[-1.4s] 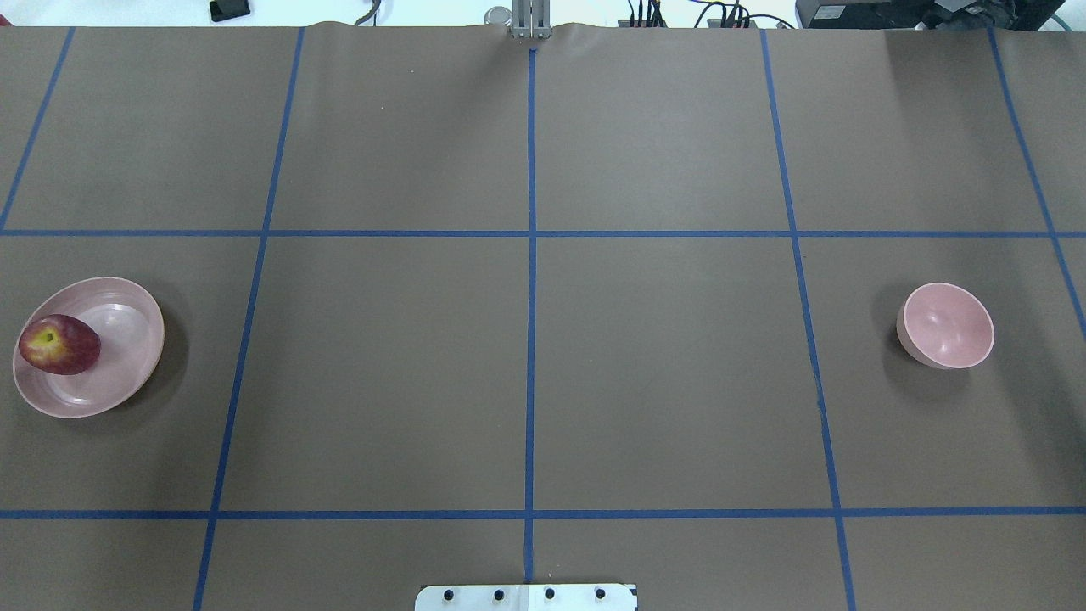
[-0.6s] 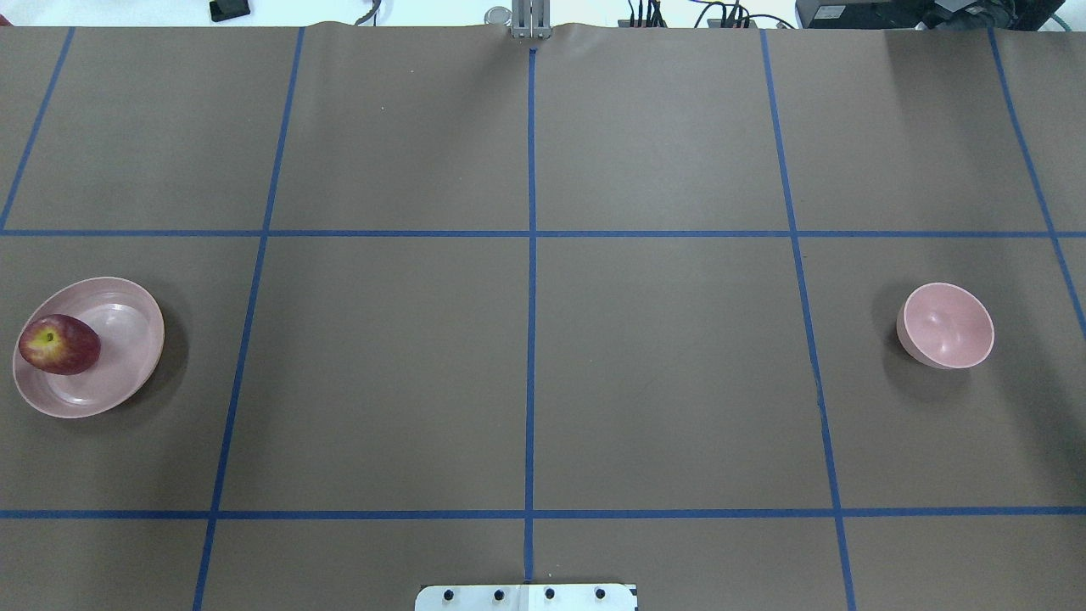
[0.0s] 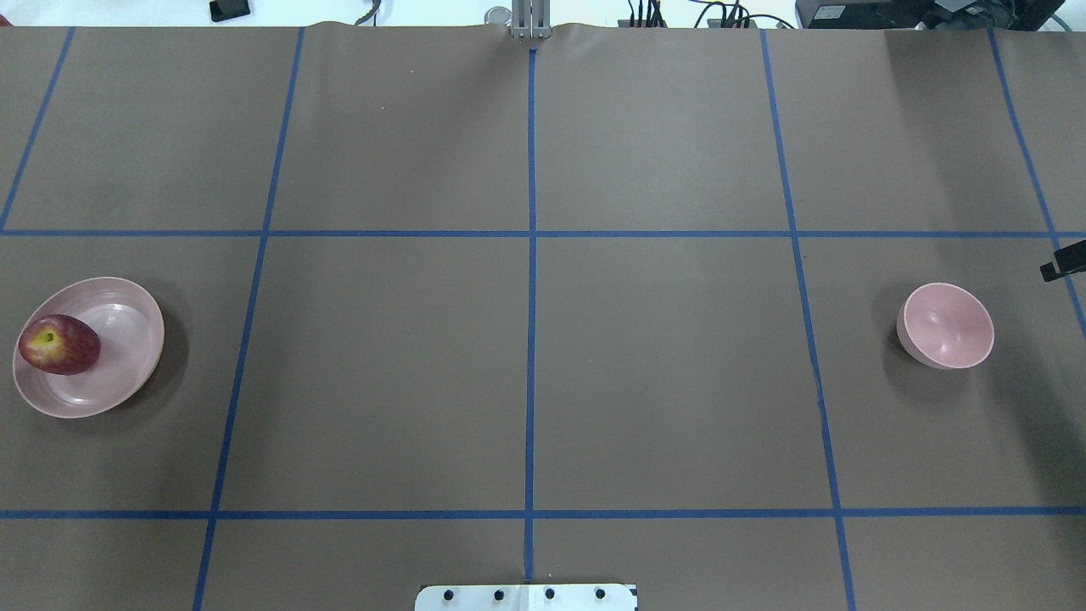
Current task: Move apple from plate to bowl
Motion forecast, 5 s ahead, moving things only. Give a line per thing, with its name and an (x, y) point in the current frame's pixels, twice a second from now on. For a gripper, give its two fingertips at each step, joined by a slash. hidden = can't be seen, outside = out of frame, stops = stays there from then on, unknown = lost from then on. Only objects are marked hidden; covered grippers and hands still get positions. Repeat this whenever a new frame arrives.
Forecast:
pink bowl: (945, 326) (944, 327) (943, 327) (913, 306) (822, 269) (647, 284) (545, 306) (528, 314) stops
robot's right gripper: (1045, 274)/outside (974, 312)/(1026, 311) (967, 331)/(998, 329) (951, 317)/(953, 317) (811, 269)/(814, 270) (643, 292)/(646, 292) (576, 316)/(578, 317) (565, 323)/(572, 324) (550, 276)/(605, 290) (663, 188)/(727, 201) (891, 160)/(957, 152)

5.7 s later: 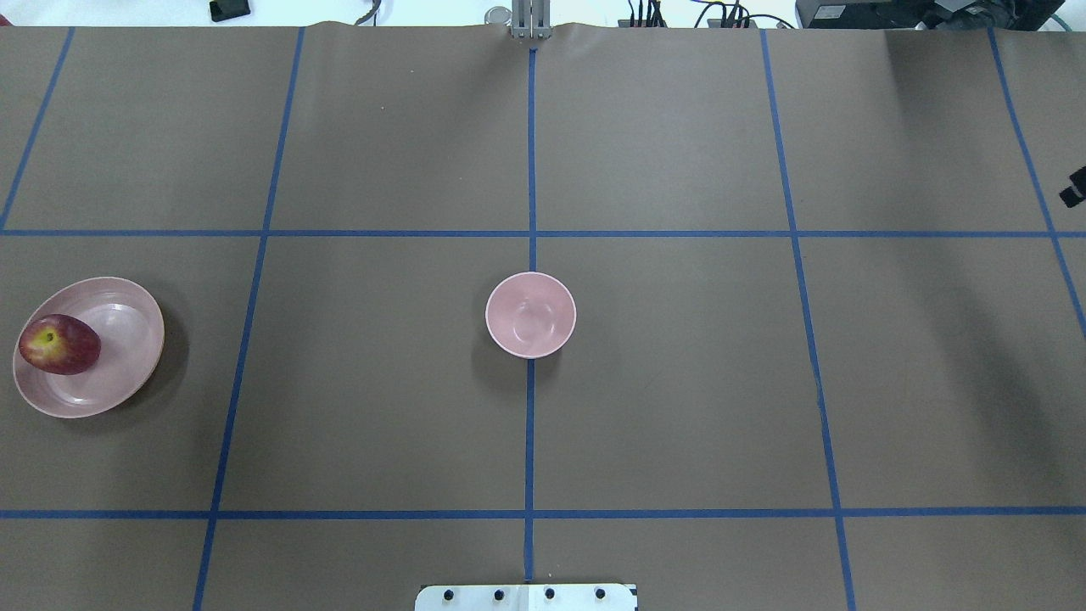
red apple: (59, 345) (59, 345) (59, 345) (59, 345) (59, 345) (66, 344) (101, 333) (179, 302) (284, 285) (438, 294) (523, 310)
robot's left gripper: outside/(32, 267) (29, 283)/(86, 307) (24, 305)/(80, 329) (25, 321)/(81, 346) (32, 333)/(86, 357) (46, 340)/(95, 364) (69, 333)/(111, 356) (137, 298)/(186, 314) (327, 289)/(386, 293) (464, 302)/(523, 299) (508, 316)/(562, 313)

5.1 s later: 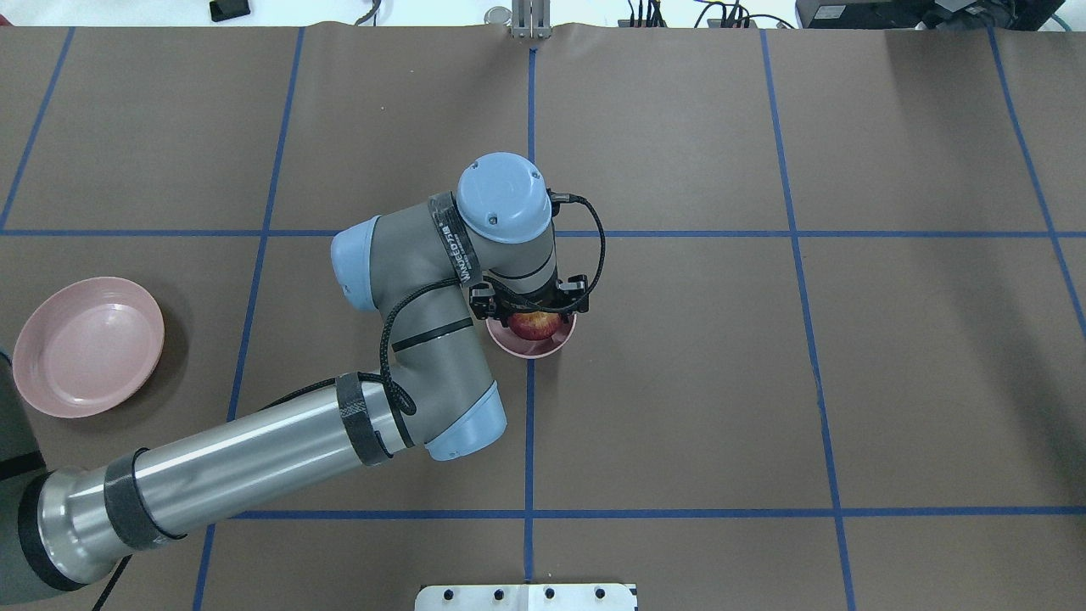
robot's left gripper: (509, 319)/(563, 316) (507, 321)/(564, 319) (509, 319)/(572, 316) (485, 311)/(551, 309) (319, 293)/(385, 307) (58, 252)/(122, 279) outside outside outside stops

